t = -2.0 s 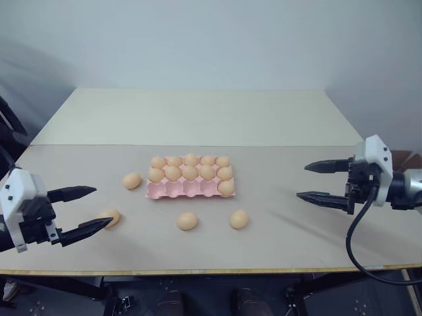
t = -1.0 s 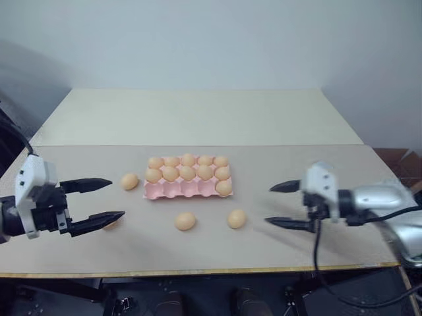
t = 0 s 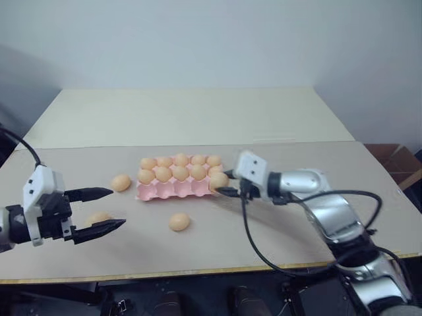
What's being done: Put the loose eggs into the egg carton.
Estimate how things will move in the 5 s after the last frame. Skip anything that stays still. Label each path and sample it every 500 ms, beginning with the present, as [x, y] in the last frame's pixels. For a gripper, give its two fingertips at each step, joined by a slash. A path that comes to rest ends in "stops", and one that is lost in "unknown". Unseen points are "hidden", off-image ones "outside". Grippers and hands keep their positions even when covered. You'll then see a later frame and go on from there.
brown egg: [219, 181] [208, 185] [203, 186] [201, 186] [199, 186] hidden hidden hidden [202, 186] stops
brown egg: [179, 222] [181, 221] [181, 221] [180, 221] [179, 221] [178, 204] [178, 187] [181, 181] [183, 185] stops
left gripper: [114, 192]/[127, 221] [113, 190]/[127, 218] [112, 189]/[125, 217] [110, 189]/[121, 218] [109, 189]/[120, 218] [105, 189]/[116, 218] [101, 188]/[113, 217] [98, 183]/[113, 210] [97, 182]/[113, 210] [93, 184]/[109, 211] [83, 198]/[104, 218]
right gripper: [221, 173]/[214, 190] [213, 166]/[204, 188] [228, 163]/[219, 188] [239, 172]/[233, 201] [224, 182]/[222, 215] [206, 178]/[201, 203] [188, 174]/[180, 192] [189, 167]/[181, 185] [206, 153]/[196, 178] [274, 176]/[271, 207] [276, 180]/[274, 211]

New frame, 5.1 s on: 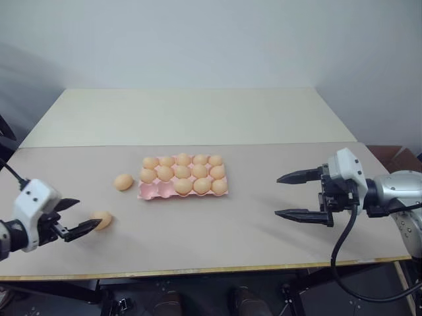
brown egg: [101, 220] [100, 221] [129, 182] [153, 182] [161, 186] [168, 189] [169, 188] [168, 189] [169, 188] [168, 188] [165, 187]
brown egg: [123, 182] [123, 182] hidden [128, 181] [127, 181] [126, 181] [127, 180] [127, 180] [129, 176] [133, 175] [140, 181]
left gripper: [80, 201]/[103, 219] [99, 213]/[115, 224] [130, 173]/[144, 186] [123, 176]/[139, 192] [92, 184]/[111, 204] [70, 188]/[92, 210] [87, 174]/[110, 189] [113, 170]/[132, 181] [128, 169]/[143, 179] [128, 166]/[142, 179] [115, 169]/[130, 188]
right gripper: [276, 181]/[274, 212] [275, 178]/[273, 211] [275, 176]/[272, 209] [276, 174]/[272, 205] [277, 171]/[273, 203] [278, 170]/[274, 201] [277, 169]/[273, 201] [277, 166]/[273, 200] stops

